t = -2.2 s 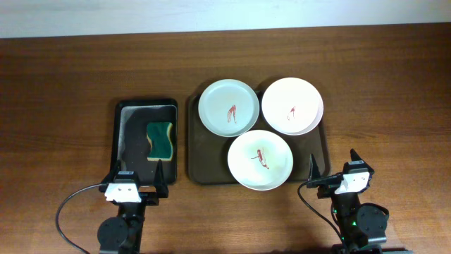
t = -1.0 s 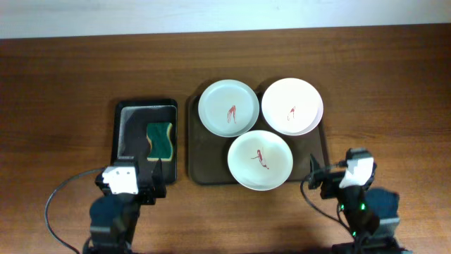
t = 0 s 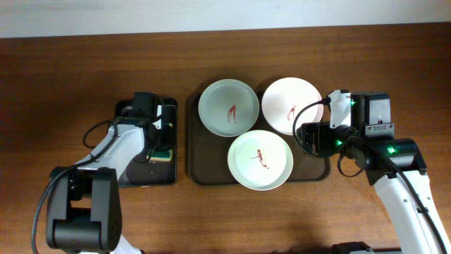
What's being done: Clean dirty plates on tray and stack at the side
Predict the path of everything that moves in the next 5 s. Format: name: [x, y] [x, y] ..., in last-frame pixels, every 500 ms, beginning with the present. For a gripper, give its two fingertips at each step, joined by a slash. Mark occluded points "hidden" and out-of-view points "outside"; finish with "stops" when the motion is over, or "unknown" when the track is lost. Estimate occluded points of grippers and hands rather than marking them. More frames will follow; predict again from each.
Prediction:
green and yellow sponge: [161, 143] [159, 144] [157, 145] [143, 106] [159, 141] [195, 146] [233, 137] [250, 141] [248, 149] [221, 148] [175, 142]
cream plate: [260, 160] [256, 162] [252, 163] [251, 162] [251, 162] [251, 161] [251, 160] [251, 160] [251, 160] [254, 156] [260, 150]
small black water basin: [145, 142] [145, 142] [145, 142] [145, 142] [145, 142] [150, 141] [157, 140] stops
robot's left gripper: [155, 145]/[169, 143] [158, 151]/[158, 151] [157, 147]/[157, 147] [138, 112]/[138, 112] [159, 155]/[159, 155] [180, 152]/[180, 152] [201, 121]/[201, 121] [263, 157]/[263, 157] [245, 145]/[245, 145] [234, 159]/[234, 159] [169, 136]/[169, 136]
robot's right gripper: [298, 133]/[332, 129] [293, 155]/[299, 155] [281, 162]/[281, 162] [280, 162]/[280, 162] [280, 162]/[280, 162] [280, 162]/[281, 162] [280, 160]/[280, 160] [280, 160]/[280, 160] [279, 161]/[279, 161] [278, 161]/[278, 161] [282, 163]/[282, 163]

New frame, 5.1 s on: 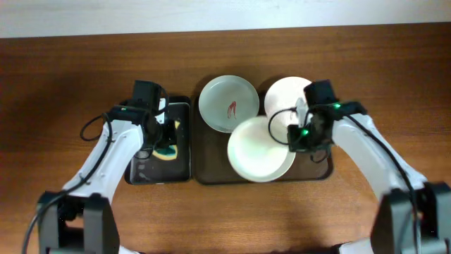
green and yellow sponge: [166, 140] [165, 144] [164, 145] [164, 145] [164, 145] [164, 145] [164, 146] [195, 141] [228, 141] [224, 144] [216, 151]
cream plate: [261, 149] [270, 114] [353, 118] [371, 130] [371, 136] stops
pale blue plate: [229, 104] [229, 104] [229, 104] [229, 104] [229, 104] [233, 108] [230, 120] [229, 139] [228, 150] [226, 150] [225, 151]
robot's left gripper: [167, 141]/[167, 141] [165, 146]/[165, 146] [165, 146]/[165, 146] [165, 146]/[165, 146] [165, 147]/[165, 147] [165, 147]/[165, 147] [165, 147]/[165, 147] [182, 143]/[182, 143] [233, 146]/[233, 146] [212, 153]/[212, 153] [214, 158]/[214, 158]
robot's right gripper: [292, 148]/[293, 148] [298, 111]/[298, 111] [380, 133]/[380, 133] [320, 109]/[334, 113] [247, 91]/[261, 86] [243, 85]/[256, 82] [253, 94]/[258, 92] [256, 146]/[257, 146] stops

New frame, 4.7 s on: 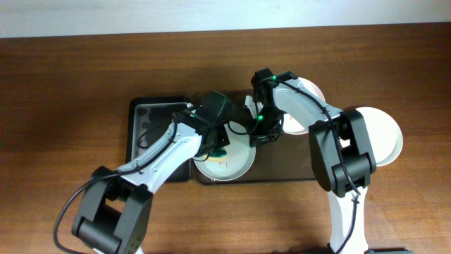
green and yellow sponge: [216, 145] [216, 155] [159, 141] [160, 146] stops
pale blue plate: [225, 151] [225, 152] [225, 152] [225, 152] [225, 152] [226, 151] [261, 119] [252, 107] [362, 115] [371, 135] [371, 135]
robot's left gripper: [214, 145]/[214, 145] [204, 152]/[204, 152] [159, 141]/[159, 141] [159, 141]/[167, 140] [148, 159]/[171, 156] [141, 155]/[174, 151] [142, 151]/[174, 147] [142, 151]/[174, 146] [142, 151]/[174, 146] [187, 135]/[187, 135] [199, 138]/[199, 138]
robot's right gripper: [252, 146]/[254, 146] [253, 147]/[254, 147] [252, 147]/[255, 147] [252, 147]/[255, 147] [253, 148]/[255, 147] [254, 147]/[254, 147] [287, 107]/[287, 107] [279, 102]/[279, 102] [389, 135]/[389, 135] [329, 133]/[330, 133] [310, 135]/[310, 136]

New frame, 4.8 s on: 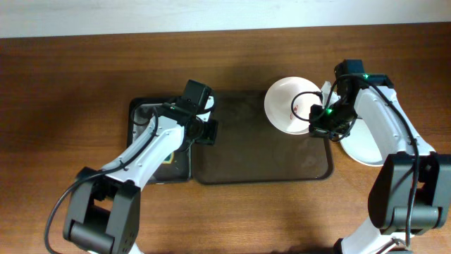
green and yellow sponge: [161, 145] [156, 145] [151, 145] [150, 145] [150, 145] [150, 145] [150, 145] [150, 144] [150, 136] [142, 106] [170, 106]
pale pink plate: [295, 105] [295, 105] [295, 105] [289, 106] [283, 107] [281, 107] [267, 119] [242, 141] stops
small black water basin: [159, 140] [152, 140] [148, 140] stops
large dark brown tray: [261, 137] [261, 137] [261, 137] [255, 137] [249, 137] stops
robot's left gripper: [208, 135]/[208, 135] [193, 138]/[193, 138] [195, 133]/[195, 133] [190, 142]/[190, 142] [173, 126]/[193, 123] [172, 128]/[194, 126] [169, 130]/[190, 128] [133, 151]/[156, 144] [154, 149]/[154, 149] [138, 107]/[138, 107] [147, 139]/[147, 139]
robot's right gripper: [310, 135]/[310, 135] [310, 136]/[310, 136] [310, 137]/[310, 137] [310, 137]/[310, 137] [302, 108]/[318, 110] [307, 100]/[314, 101] [294, 129]/[294, 129] [270, 137]/[271, 137] stops

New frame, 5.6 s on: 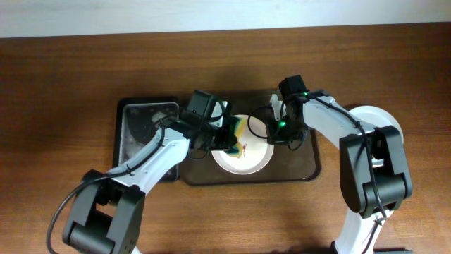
green and yellow sponge: [237, 137] [245, 145] [202, 133] [169, 143] [163, 148] stops
pale pink plate: [242, 145] [241, 146] [240, 146] [275, 122] [282, 105] [303, 102] [360, 116] [379, 125] [374, 132] stops
robot's left gripper: [235, 142]/[236, 142] [252, 150]/[252, 150] [209, 132]/[209, 132] [160, 146]/[167, 145] [163, 158]/[163, 158] [148, 139]/[174, 136] [154, 141]/[173, 138] [144, 146]/[176, 141] [135, 171]/[170, 165] [124, 177]/[162, 173] [125, 178]/[162, 173]
robot's right gripper: [269, 143]/[270, 143] [269, 143]/[270, 143] [267, 144]/[268, 144] [316, 109]/[316, 109] [310, 101]/[310, 101] [345, 94]/[345, 94] [424, 130]/[424, 130] [343, 117]/[362, 129] [310, 145]/[344, 145] [323, 159]/[362, 156] [323, 151]/[363, 145]

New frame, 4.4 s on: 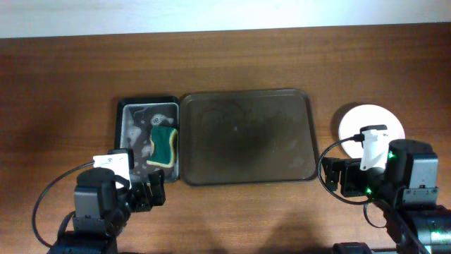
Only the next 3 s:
robot's left gripper: [124, 177]/[162, 173] [124, 178]/[162, 173] [125, 178]/[162, 174] [125, 178]/[162, 174] [119, 161]/[155, 158] [121, 161]/[158, 161] [121, 161]/[158, 161]
robot's right gripper: [324, 160]/[364, 157] [325, 152]/[365, 147] [317, 154]/[353, 152] stops

